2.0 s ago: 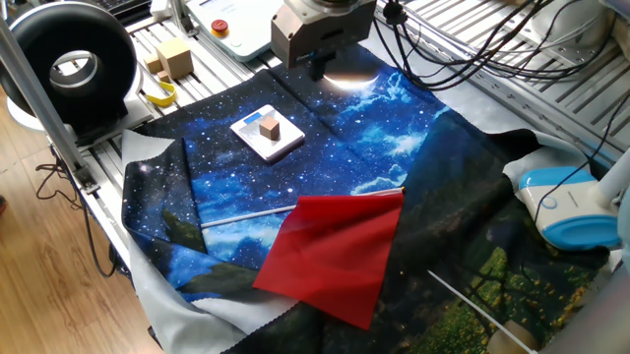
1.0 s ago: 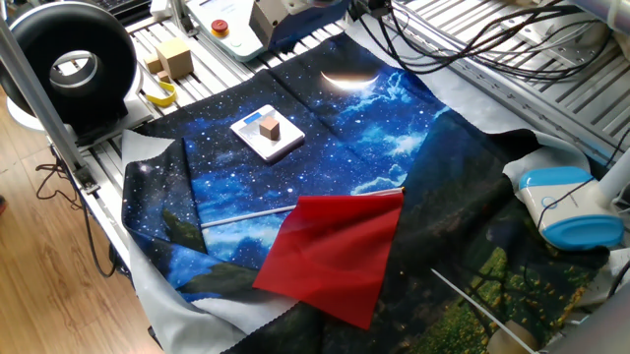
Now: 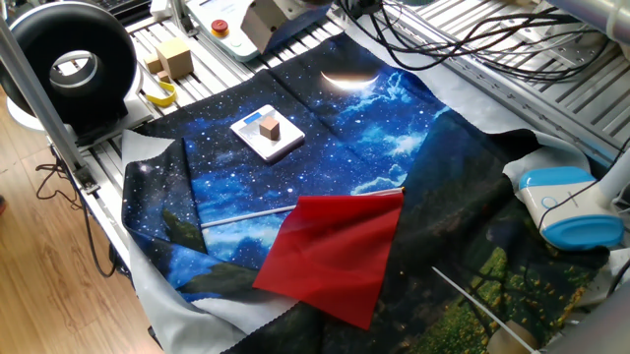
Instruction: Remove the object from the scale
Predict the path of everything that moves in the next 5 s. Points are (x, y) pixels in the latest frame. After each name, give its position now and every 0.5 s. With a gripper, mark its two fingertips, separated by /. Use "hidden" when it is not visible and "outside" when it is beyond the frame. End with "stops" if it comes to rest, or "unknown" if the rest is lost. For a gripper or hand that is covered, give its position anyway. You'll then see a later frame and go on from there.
gripper: (269, 45)/(273, 43) (280, 60)/(284, 58) (287, 74)/(292, 72) (289, 80)/(293, 77) (289, 81)/(293, 79) (293, 83)/(297, 81) (293, 86)/(297, 83) (287, 83)/(292, 81) (275, 81)/(280, 79) (263, 78)/(267, 76) (254, 92)/(261, 86)

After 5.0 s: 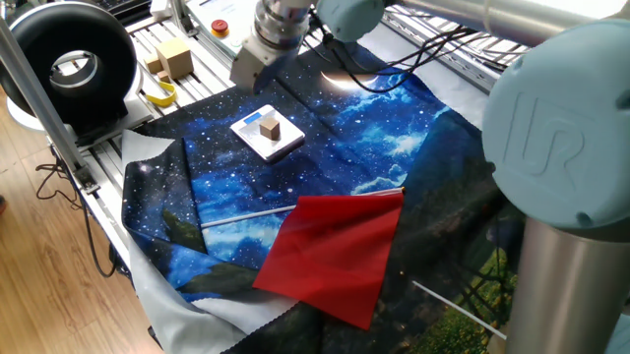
small wooden cube: (270, 128) (270, 128) (270, 128) (270, 128) (270, 128) (270, 129) (271, 129) (275, 123) (284, 109) (307, 95) (323, 95)
gripper: (252, 90)/(259, 84) (261, 108)/(271, 95) (253, 127)/(276, 105) (260, 128)/(280, 111) (256, 131)/(277, 115) (257, 129)/(272, 118) (261, 126)/(272, 118) (262, 125)/(274, 117) (268, 112)/(280, 105) (299, 94)/(310, 86) (315, 96)/(325, 89)

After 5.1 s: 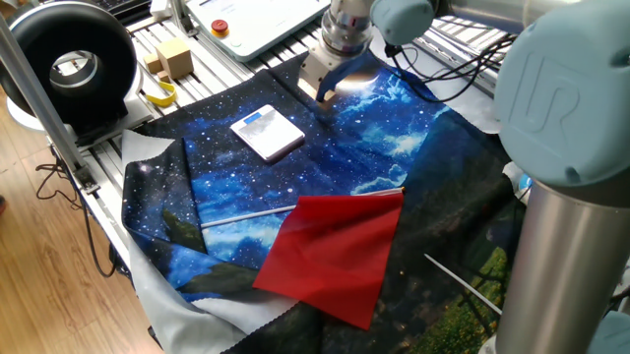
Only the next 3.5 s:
small wooden cube: (326, 95) (326, 100) (327, 105) stops
gripper: (316, 98)/(326, 91) (316, 103)/(326, 96) (317, 106)/(327, 99) (317, 108)/(327, 101) (317, 109)/(327, 102) (318, 113)/(329, 103) (319, 114)/(336, 98) (320, 102)/(338, 86)

